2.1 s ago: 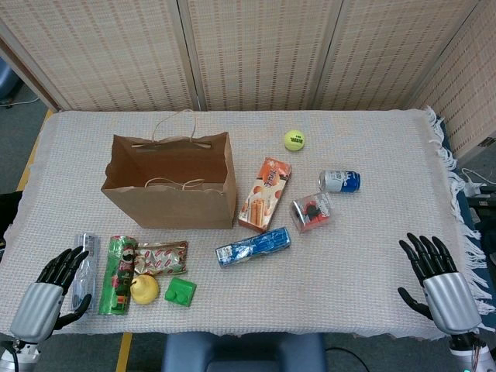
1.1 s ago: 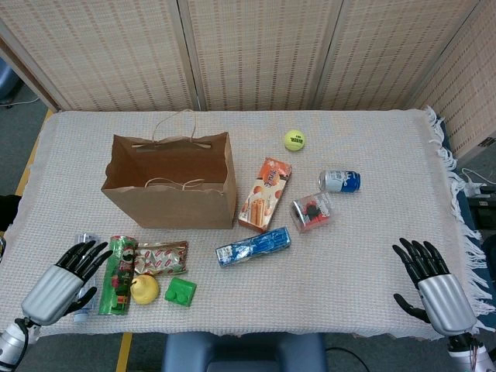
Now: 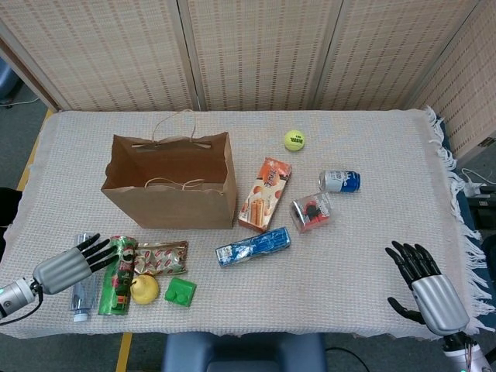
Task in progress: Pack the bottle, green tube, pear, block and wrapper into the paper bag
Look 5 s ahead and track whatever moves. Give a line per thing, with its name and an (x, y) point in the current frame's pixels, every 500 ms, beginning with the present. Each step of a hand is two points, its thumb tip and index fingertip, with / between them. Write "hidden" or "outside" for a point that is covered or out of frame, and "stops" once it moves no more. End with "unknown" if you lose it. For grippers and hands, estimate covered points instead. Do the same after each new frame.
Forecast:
clear plastic water bottle: (84, 277) (84, 277) (84, 278) (82, 284) (76, 292) (67, 236) (28, 167) (71, 136) (139, 149) (176, 162) (183, 180)
left robot hand: (99, 270)/(119, 257) (87, 265)/(105, 253) (79, 268)/(97, 256) (82, 283)/(101, 273) (76, 289)/(94, 284) (63, 240)/(78, 221) (34, 172)/(21, 149) (83, 146)/(70, 121) (144, 163)/(135, 129) (157, 177)/(146, 130) (123, 183)/(117, 139)

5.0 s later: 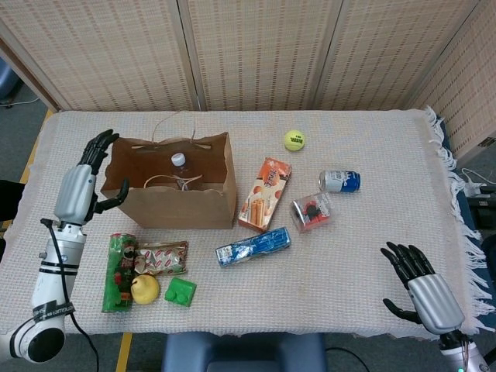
clear plastic water bottle: (184, 179) (155, 190) hidden hidden hidden hidden hidden hidden hidden hidden hidden
green chip tube: (119, 273) (119, 273) (119, 273) (119, 273) (119, 273) (117, 273) (113, 279) (113, 280) (99, 246) (70, 188) (53, 155)
left robot hand: (126, 181)/(118, 136) (83, 224)/(99, 192) (127, 278)/(145, 265) (145, 275)/(164, 264) (136, 263)/(156, 248) (125, 259)/(144, 244) (115, 265)/(135, 253) (107, 268)/(128, 256) (84, 240)/(99, 223) (44, 192)/(50, 165) (41, 173)/(34, 143)

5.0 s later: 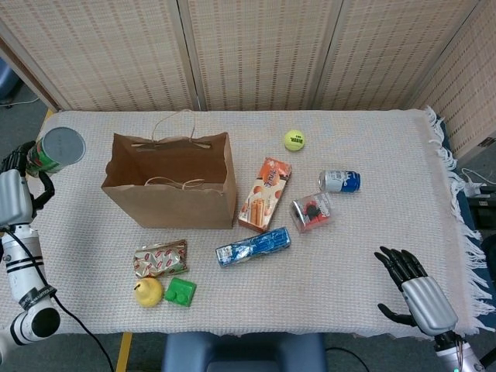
green chip tube: (53, 153) (101, 132) (180, 154) hidden hidden hidden hidden hidden hidden hidden hidden
brown paper bag: (172, 181) (172, 181) (173, 181) (172, 161) (185, 135) (188, 133) (188, 133) (188, 133) (188, 133) (188, 133) (182, 134)
left robot hand: (42, 173)/(34, 143) (92, 153)/(82, 122) (157, 171)/(155, 141) (173, 179)/(166, 135) (126, 179)/(115, 136) (87, 198)/(85, 163) (115, 213)/(129, 182) (173, 210)/(192, 178) (180, 194)/(197, 163) (173, 186)/(188, 156) (163, 196)/(179, 167)

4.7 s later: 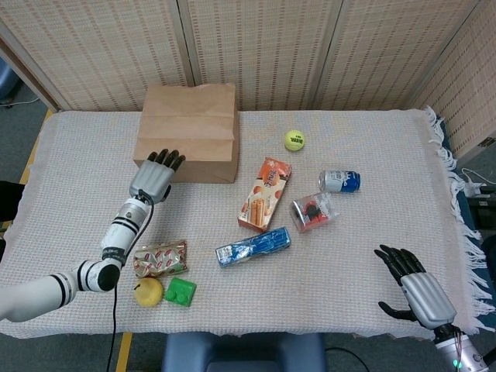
brown paper bag: (188, 133) (179, 135) (171, 139) (167, 144) (164, 153) (164, 182) stops
left robot hand: (170, 186)/(184, 157) (159, 202)/(175, 173) (148, 221)/(165, 191) (144, 230)/(161, 201) (135, 244)/(151, 215) (132, 251)/(147, 222) (110, 242)/(123, 210) (95, 244)/(106, 207) (111, 296)/(144, 274) (126, 299)/(156, 283) (138, 302)/(164, 290)

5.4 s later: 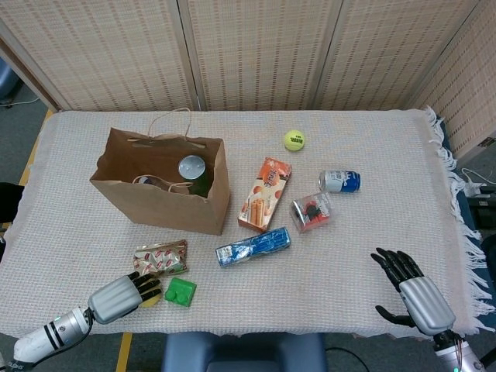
yellow pear: (147, 292) (129, 273) (42, 194) (86, 139) (164, 170) hidden hidden hidden hidden hidden hidden
left robot hand: (138, 304)/(160, 291) (122, 288)/(142, 268) (50, 211)/(39, 179) (94, 157)/(84, 121) (168, 187)/(171, 154) (148, 190)/(148, 148) (93, 220)/(97, 198) (97, 283)/(118, 265) (140, 313)/(170, 296) (166, 309)/(195, 297) (183, 302)/(209, 291)

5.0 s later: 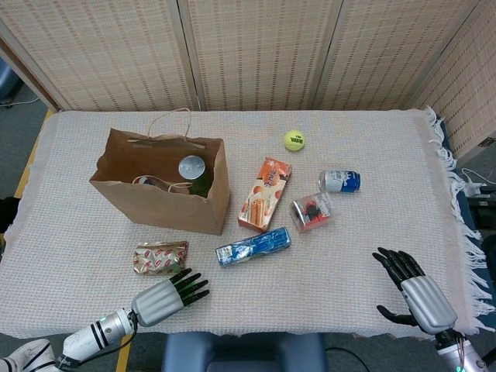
green toy block: (181, 291) (180, 289) (148, 270) (99, 213) (118, 168) (159, 175) hidden hidden hidden hidden hidden
gold and red foil wrapper: (160, 258) (152, 255) (147, 253) (147, 253) (147, 253) (147, 253) (147, 253) (147, 253) (147, 253) (146, 252) (143, 250)
left robot hand: (183, 302)/(209, 291) (179, 299)/(201, 287) (145, 283)/(163, 264) (104, 226)/(110, 198) (127, 180)/(126, 147) (169, 177)/(169, 137) (139, 178)/(142, 145) (95, 204)/(103, 195) (116, 255)/(136, 242) (152, 272)/(180, 246) (164, 263)/(189, 240)

